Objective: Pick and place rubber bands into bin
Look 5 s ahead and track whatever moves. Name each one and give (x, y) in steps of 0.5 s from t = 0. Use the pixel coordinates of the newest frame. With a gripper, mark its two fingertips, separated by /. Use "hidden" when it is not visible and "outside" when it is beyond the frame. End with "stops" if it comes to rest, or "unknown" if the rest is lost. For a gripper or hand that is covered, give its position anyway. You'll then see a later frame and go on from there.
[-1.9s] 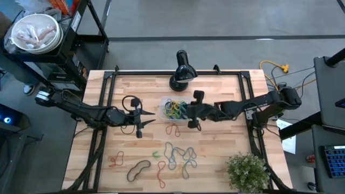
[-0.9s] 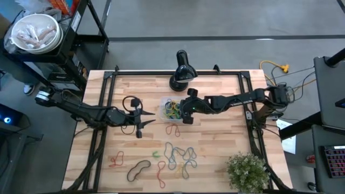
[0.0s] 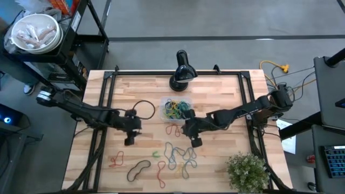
red rubber band: (117, 160) (117, 160) (117, 160) (117, 160) (117, 160) hidden hidden hidden hidden (158, 133) (168, 119)
robot's left gripper: (142, 129)/(142, 133) (129, 145)/(129, 148) (120, 150)/(121, 154) (118, 148)/(119, 152) (119, 150)/(120, 154) (121, 152)/(121, 152) (126, 146)/(126, 146) (137, 145)/(137, 145) (145, 139)/(145, 139) (157, 128)/(157, 128) (165, 112)/(165, 112)

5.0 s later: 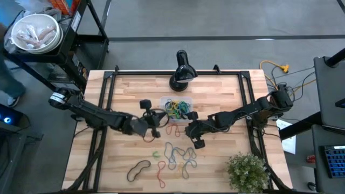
red rubber band: (168, 119) (174, 108) stops
robot's left gripper: (165, 112)/(165, 112) (169, 102)/(169, 102) (171, 104)/(171, 104) (171, 103)/(171, 104) (168, 108)/(169, 112) (166, 119)/(166, 124) stops
robot's right gripper: (186, 133)/(185, 131) (186, 133)/(185, 131) (187, 133)/(186, 131) (187, 133)/(186, 131) (187, 138)/(186, 136) (190, 150)/(190, 148) (192, 150)/(192, 146) (192, 150)/(191, 147) (190, 150)/(190, 150) (186, 146)/(186, 146) (180, 123)/(180, 123)

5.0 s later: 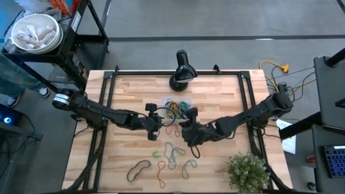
robot's left gripper: (164, 118)/(164, 123) (164, 118)/(164, 123) (164, 118)/(164, 123) (164, 118)/(164, 123) (164, 122)/(164, 126) (160, 135)/(159, 140) (156, 146)/(155, 150) (155, 148)/(155, 152) stops
robot's right gripper: (180, 123)/(180, 123) (181, 102)/(181, 102) (182, 100)/(182, 100) (183, 107)/(183, 106) (181, 117)/(181, 112) (185, 136)/(184, 132) (191, 139)/(191, 136) stops

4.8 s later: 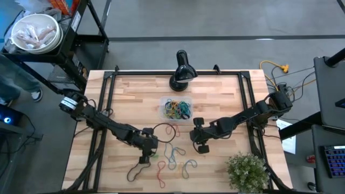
small green rubber band: (156, 155) (156, 155) (156, 155) (156, 152) (159, 146) (166, 130) (169, 113) (171, 109) stops
robot's left gripper: (156, 149)/(155, 153) (154, 151)/(154, 155) (154, 152)/(154, 155) (154, 153)/(154, 153) (158, 146)/(158, 146) (166, 129)/(166, 129) (169, 106)/(169, 106) (169, 105)/(169, 105) (168, 106)/(169, 110) (155, 132)/(154, 137) (152, 151)/(151, 156)

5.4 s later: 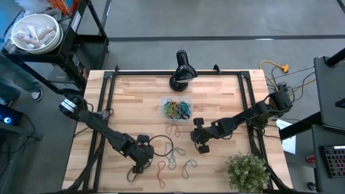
black rubber band: (139, 170) (139, 170) (139, 170) hidden hidden (166, 113) (175, 106) stops
robot's left gripper: (150, 156)/(149, 161) (147, 159)/(147, 164) (146, 159)/(146, 160) (151, 147)/(151, 147) (157, 122)/(157, 122) (165, 100)/(165, 100) (174, 95)/(174, 95) (176, 100)/(176, 100) (176, 101)/(176, 101) (175, 102)/(175, 103) (174, 100)/(174, 105)

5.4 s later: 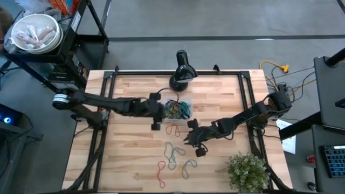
red rubber band: (173, 130) (173, 130) (173, 130) (173, 130) (173, 130) (175, 133) (175, 133) hidden hidden hidden (176, 111)
robot's left gripper: (168, 109)/(168, 114) (153, 121)/(153, 126) (145, 118)/(147, 124) stops
robot's right gripper: (184, 143)/(184, 141) (178, 140)/(178, 138) (176, 137)/(176, 135) (181, 136)/(181, 134) (184, 140)/(184, 140) (188, 142)/(188, 142) (183, 129)/(183, 129) (183, 112)/(183, 112) (184, 106)/(184, 106) (185, 112)/(185, 112) (183, 120)/(183, 117)

